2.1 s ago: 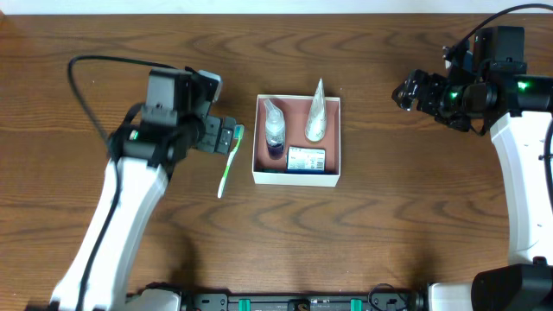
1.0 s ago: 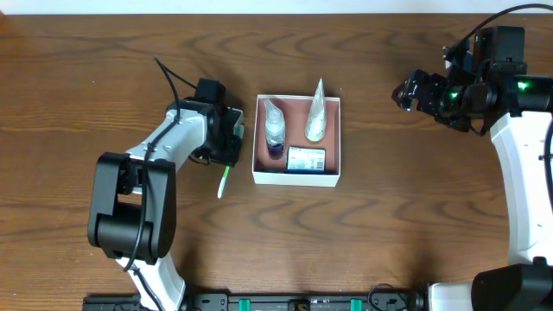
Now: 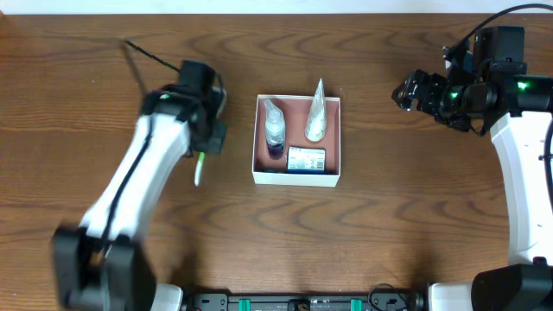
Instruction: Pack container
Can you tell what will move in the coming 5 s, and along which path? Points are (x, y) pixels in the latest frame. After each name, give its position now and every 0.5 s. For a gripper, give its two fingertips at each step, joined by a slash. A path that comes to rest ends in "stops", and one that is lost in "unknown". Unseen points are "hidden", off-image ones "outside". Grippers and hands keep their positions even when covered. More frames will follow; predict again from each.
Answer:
green and white toothbrush: (206, 146) (263, 155) (309, 175) (319, 225) (320, 234) (320, 236) (320, 236) (320, 236) hidden (339, 192) (319, 157)
robot's left gripper: (206, 137)/(207, 137) (264, 145)/(265, 146) (310, 158)/(311, 163) (306, 147)/(308, 163) (297, 194)/(301, 215) (315, 218)/(314, 241) (312, 219)/(311, 235) (318, 229)/(316, 244) (317, 229)/(317, 232) (331, 197)/(331, 200) (317, 145)/(317, 148)

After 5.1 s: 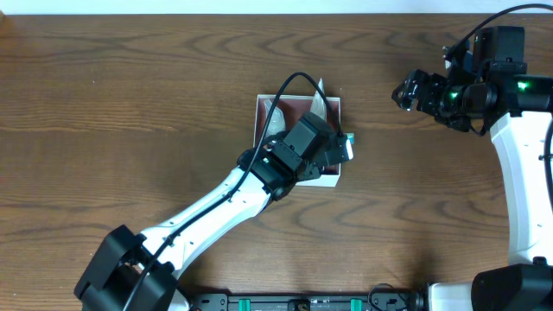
green and white toothbrush: (314, 148) hidden (300, 149) stops
robot's left gripper: (313, 142)/(314, 145) (291, 117)/(307, 159) (133, 104)/(183, 106) (107, 126)/(152, 111) stops
robot's right gripper: (394, 93)/(432, 110) (394, 93)/(432, 110) (394, 93)/(432, 110) (394, 93)/(432, 110) (395, 98)/(433, 114) (376, 111)/(423, 91) (375, 185)/(418, 164) (371, 198)/(413, 179) stops

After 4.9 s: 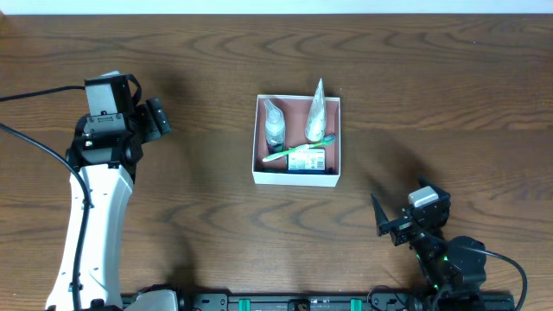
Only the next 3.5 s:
robot's left gripper: (107, 126)/(152, 111) (93, 130)/(142, 113) (113, 193)/(159, 177) (135, 208)/(177, 195) stops

